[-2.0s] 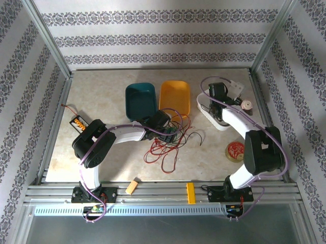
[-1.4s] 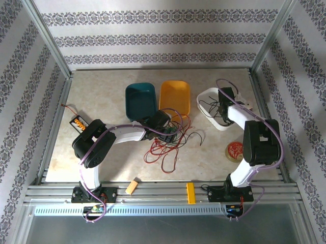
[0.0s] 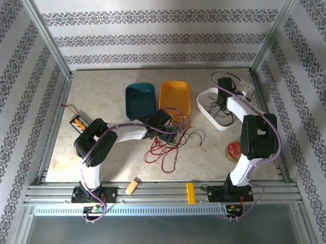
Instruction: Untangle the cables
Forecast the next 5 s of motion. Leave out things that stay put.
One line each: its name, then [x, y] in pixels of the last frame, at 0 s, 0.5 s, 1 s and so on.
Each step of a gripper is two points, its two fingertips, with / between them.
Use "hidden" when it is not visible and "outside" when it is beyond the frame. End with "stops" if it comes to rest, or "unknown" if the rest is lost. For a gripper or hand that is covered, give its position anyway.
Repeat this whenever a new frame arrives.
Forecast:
white plastic bin: [218, 109] [218, 109] [218, 109] [218, 109] [218, 109] [218, 109] [224, 112] [223, 112] [216, 104] [209, 101] [209, 101]
black cable: [220, 111] [218, 111] [218, 111] [218, 111] [217, 111] [217, 111] [223, 114] [221, 113] [215, 106] [208, 102] [207, 102]
robot's right gripper: [247, 102]/[247, 102] [231, 105]/[231, 105] [218, 109]/[231, 114] [209, 99]/[226, 103] [203, 110]/[212, 110] [204, 112]/[208, 112] [209, 107]/[209, 107] [208, 105]/[208, 105] [200, 95]/[200, 95] [194, 93]/[200, 95] [196, 98]/[205, 101]

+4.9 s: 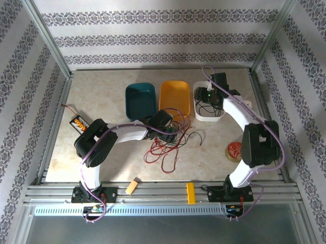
black cable: [185, 137] [183, 138] [182, 138] [182, 138] [182, 138] [182, 138] [182, 138] [183, 136] [185, 125] [201, 107] [219, 92]
robot's left gripper: [156, 128]/[171, 136] [155, 129]/[169, 137] [154, 128]/[169, 136] [153, 127]/[169, 133] [150, 126]/[166, 131] [149, 127]/[164, 131] [150, 127]/[165, 132] stops
robot's right gripper: [197, 95]/[205, 98] [182, 117]/[192, 117] [180, 117]/[190, 117] [170, 124]/[180, 122] [170, 124]/[180, 122] [174, 122]/[182, 122] [176, 129]/[183, 128] [178, 127]/[178, 127] [194, 113]/[194, 113] [208, 99]/[208, 99] [236, 83]/[236, 83]

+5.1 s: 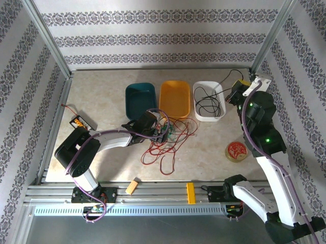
black cable: [222, 89] [221, 88] [219, 86] [221, 80] [215, 81] [212, 90] [210, 101] stops
robot's left gripper: [149, 129]/[164, 134] [148, 129]/[164, 134] [148, 129]/[163, 135] [148, 129]/[163, 135] [148, 129]/[163, 135] [148, 129]/[163, 135] [148, 130]/[163, 135] [148, 130]/[163, 135] [148, 130]/[163, 136] [147, 133]/[162, 140] [151, 123]/[166, 130]
robot's right gripper: [239, 81]/[239, 81] [230, 77]/[230, 77] [231, 70]/[231, 70] [241, 64]/[241, 65] [227, 69]/[227, 69] [223, 87]/[223, 87] [224, 90]/[224, 91] [214, 88]/[220, 88] [211, 90]/[220, 91] [179, 119]/[185, 119] [184, 128]/[188, 128]

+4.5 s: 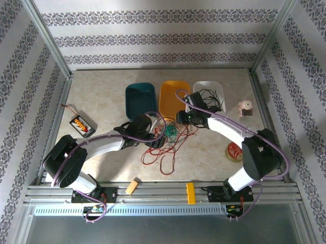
black cable: [174, 131] [174, 131] [174, 131] [176, 132] [177, 132] [176, 133] [176, 134] [177, 135] [181, 139] [201, 120] [221, 99]
robot's left gripper: [147, 133]/[162, 140] [151, 123]/[166, 130] [156, 126]/[168, 132] [160, 131]/[161, 131] [161, 131]/[161, 131] [161, 131]/[161, 131] [161, 131]/[161, 131] [161, 131]/[161, 131] [161, 131]/[161, 131] [159, 131]/[162, 133] [155, 132]/[163, 136]
robot's right gripper: [179, 118]/[185, 118] [184, 128]/[188, 128] [188, 131]/[189, 131] [194, 127]/[194, 127] [193, 128]/[197, 128] [186, 135]/[190, 135] [188, 137]/[192, 137] [190, 138]/[194, 138] [195, 139]/[195, 139] [212, 120]/[212, 120] [234, 93]/[234, 93]

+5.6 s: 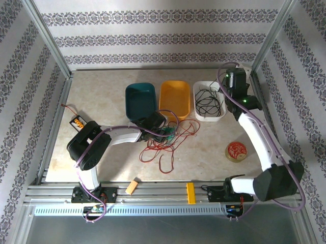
black cable: [217, 91] [211, 99] [209, 102] stops
short red cable: [183, 129] [183, 129] [183, 129] [183, 129] [183, 129] [183, 129] [185, 123] [186, 112] [186, 92] [182, 85] [176, 95]
robot's left gripper: [155, 132]/[163, 136] [155, 132]/[163, 136] [155, 128]/[164, 133] [151, 121]/[163, 126] [156, 127]/[167, 132] [160, 126]/[169, 130] [160, 126]/[169, 130] [157, 128]/[166, 132] [152, 128]/[165, 134] [133, 110]/[152, 111] [125, 113]/[144, 112]
robot's right gripper: [233, 82]/[233, 82] [224, 92]/[224, 92] [214, 98]/[222, 101] [210, 99]/[219, 102] [178, 128]/[185, 128] [181, 129]/[188, 128] [186, 126]/[186, 126] [200, 84]/[200, 84] [199, 63]/[199, 63] [183, 74]/[184, 74] [174, 92]/[176, 93]

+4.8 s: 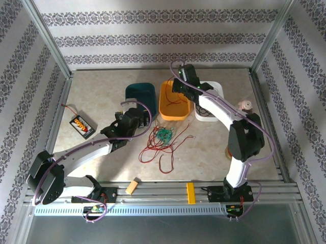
short red cable: [176, 91] [175, 100] stops
long red cable: [162, 149] [162, 149] [162, 149] [162, 149] [166, 142] [169, 134] [174, 119] [178, 103] [177, 120] [180, 118] [183, 119]
green cable bundle: [164, 135] [164, 135] [164, 135] [164, 135] [164, 132] [165, 128] stops
robot's left gripper: [126, 112]/[145, 112] [126, 113]/[145, 113] [134, 117]/[152, 119] [121, 121]/[138, 116] [124, 122]/[141, 118] [135, 123]/[151, 122] [142, 124]/[157, 124] [145, 125]/[160, 126] [151, 125]/[164, 129] [164, 125]/[176, 131] [166, 126]/[166, 126]
robot's right gripper: [178, 83]/[178, 83] [171, 97]/[177, 99] [176, 97]/[185, 97] [153, 144]/[159, 141] [154, 137]/[154, 137] [176, 100]/[176, 100] [185, 69]/[185, 69] [189, 39]/[189, 39] [186, 91]/[186, 91] [193, 88]/[194, 88] [213, 80]/[214, 80]

